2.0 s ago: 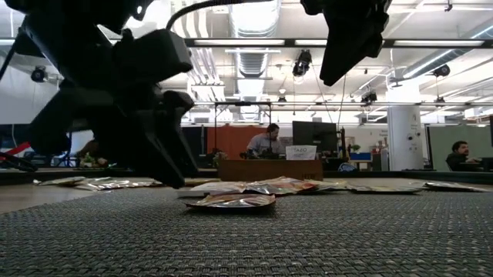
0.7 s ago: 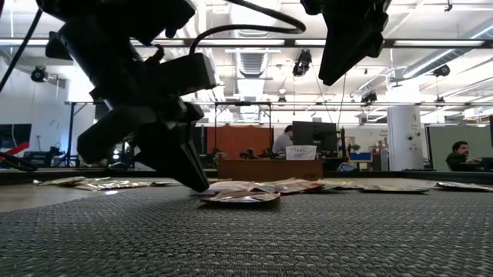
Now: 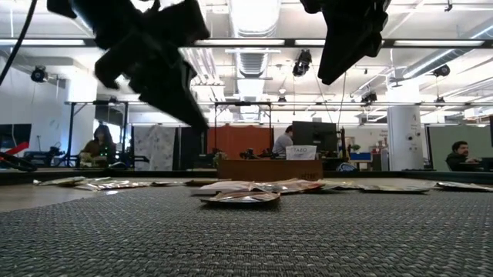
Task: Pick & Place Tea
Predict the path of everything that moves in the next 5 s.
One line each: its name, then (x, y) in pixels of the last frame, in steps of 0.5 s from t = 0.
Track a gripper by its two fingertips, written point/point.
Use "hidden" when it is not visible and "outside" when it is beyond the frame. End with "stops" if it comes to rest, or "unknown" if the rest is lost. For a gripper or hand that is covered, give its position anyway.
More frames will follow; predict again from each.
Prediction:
white and orange tea packet: (223, 188) (223, 188) (223, 188) (224, 188) (227, 166) (231, 138) (234, 110) (231, 80) (226, 49) (240, 44) (254, 39)
robot's left gripper: (202, 131)/(202, 131) (203, 158)/(198, 160) (204, 181)/(200, 187) (209, 184)/(206, 187) (213, 193)/(212, 194) (221, 165)/(221, 165) (221, 89)/(221, 89) (212, 46)/(212, 46) (216, 26)/(216, 26) (231, 21)/(231, 21) (250, 16)/(250, 16)
robot's right gripper: (323, 80)/(326, 84) (321, 78)/(324, 82) (320, 78)/(323, 82) (319, 78)/(323, 82) (318, 77)/(322, 82) (319, 78)/(323, 82) (297, 62)/(299, 67) (266, 41)/(267, 47) (266, 31)/(280, 40) (265, 4)/(282, 6) (247, 21)/(264, 16)

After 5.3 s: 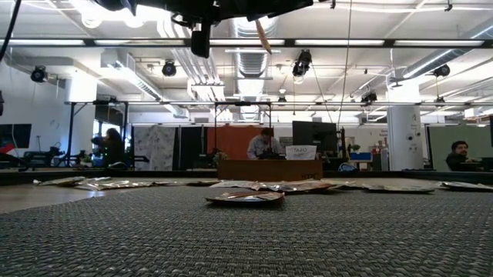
white and orange tea packet: (263, 36) (267, 33) (265, 32) (263, 24) (258, 27) (251, 46) (252, 48) (254, 50) (263, 61) (273, 72) (283, 75)
robot's left gripper: (253, 12)/(253, 12) (256, 3)/(256, 3) (255, 6)/(255, 6) (254, 2)/(254, 2) outside (234, 30)/(233, 24) (239, 51)/(236, 46) (241, 48)/(241, 47) (245, 66)/(245, 66) (261, 67)/(261, 67) (269, 69)/(269, 69)
robot's right gripper: (249, 19)/(267, 16) (250, 25)/(268, 22) (255, 25)/(264, 23) (262, 20)/(262, 20) (266, 18)/(266, 18) (259, 47)/(259, 47) (261, 42)/(261, 42) (262, 44)/(262, 44) (266, 37)/(273, 47) (270, 47)/(275, 53) (274, 60)/(276, 66)

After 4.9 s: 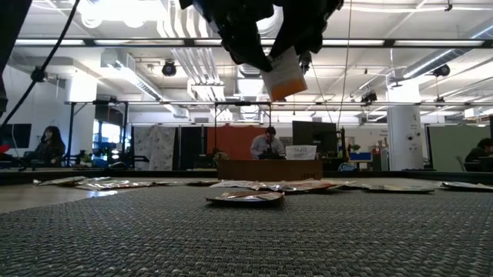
white and orange tea packet: (283, 75) (283, 78) (283, 82) (285, 74) (285, 73) (280, 72) (287, 96) (296, 120) (296, 135) (297, 151) (298, 156)
robot's left gripper: (268, 68)/(268, 68) (269, 75)/(269, 75) (269, 74)/(269, 74) (270, 63)/(270, 63) (270, 61)/(270, 61) (260, 49)/(260, 48) (221, 22)/(220, 20) (200, 31)/(200, 29) (200, 50)/(201, 49) (201, 63)/(202, 62) (199, 63)/(200, 63)
robot's right gripper: (272, 59)/(275, 65) (275, 62)/(277, 67) (275, 67)/(276, 70) (275, 63)/(277, 68) (276, 64)/(277, 66) (275, 61)/(275, 61) (285, 88)/(285, 88) (293, 112)/(293, 112) (296, 128)/(296, 128) (292, 144)/(292, 144) (299, 150)/(299, 150)

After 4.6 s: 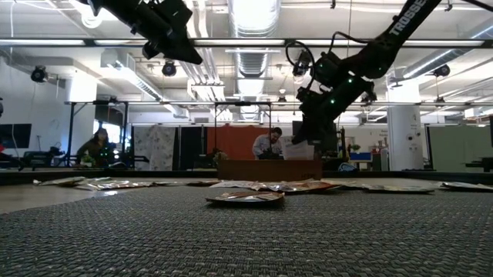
robot's left gripper: (200, 62)/(202, 61) (199, 64)/(200, 63) (196, 72)/(198, 71) (206, 129)/(206, 128) (210, 172)/(210, 171) (184, 176)/(185, 176) (213, 151)/(213, 150) (213, 182)/(213, 182) (217, 188)/(217, 188) (214, 169)/(214, 168) (207, 179)/(207, 178)
robot's right gripper: (293, 144)/(293, 144) (298, 150)/(299, 150) (298, 119)/(301, 118) (278, 113)/(284, 121) (247, 140)/(255, 148) (243, 149)/(253, 155) (245, 170)/(258, 177) (243, 178)/(260, 186) (234, 179)/(248, 187) (242, 178)/(245, 180) (240, 177)/(247, 181)

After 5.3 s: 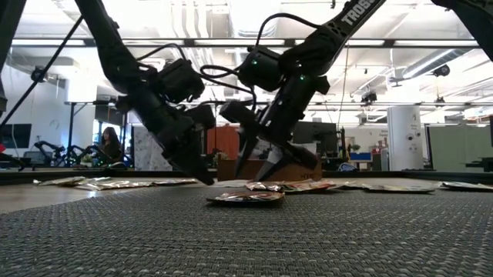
white and orange tea packet: (232, 183) (233, 183) (230, 181) (219, 102) (218, 83) (218, 79) (218, 81) (218, 84) (220, 89) (221, 93) (223, 95)
robot's left gripper: (209, 187)/(209, 186) (211, 188)/(211, 187) (209, 165)/(209, 164) (192, 99)/(194, 98) (191, 77)/(193, 70) (209, 78)/(212, 68) (212, 83)/(214, 75) (214, 82)/(214, 82) (207, 93)/(207, 93) (203, 94)/(203, 94) (215, 91)/(215, 91)
robot's right gripper: (237, 181)/(255, 190) (235, 182)/(247, 189) (244, 181)/(244, 182) (229, 110)/(229, 110) (225, 83)/(225, 83) (224, 85)/(224, 85) (224, 83)/(224, 83) (223, 84)/(224, 85) (223, 91)/(232, 98) (221, 79)/(225, 81) (220, 81)/(223, 83)

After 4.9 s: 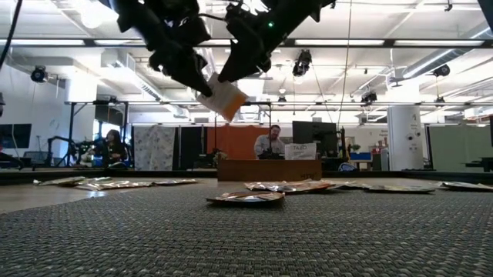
white and orange tea packet: (222, 97) (228, 89) (229, 87) (223, 76) (207, 53) (204, 44) (206, 58) (209, 72) (233, 74) (239, 75) (258, 98)
robot's left gripper: (211, 94)/(211, 94) (217, 87)/(217, 87) (213, 86)/(213, 85) (192, 67)/(194, 62) (184, 55)/(185, 47) (195, 45)/(195, 35) (202, 49)/(202, 49) (206, 74)/(206, 73) (230, 76)/(230, 76) (234, 76)/(234, 76) (232, 88)/(233, 86)
robot's right gripper: (220, 81)/(224, 83) (224, 85)/(225, 86) (225, 88)/(225, 88) (217, 71)/(217, 71) (207, 44)/(207, 44) (204, 35)/(204, 35) (205, 48)/(206, 51) (221, 50)/(226, 56) (235, 58)/(237, 64) (238, 68)/(239, 70) (243, 79)/(243, 79)

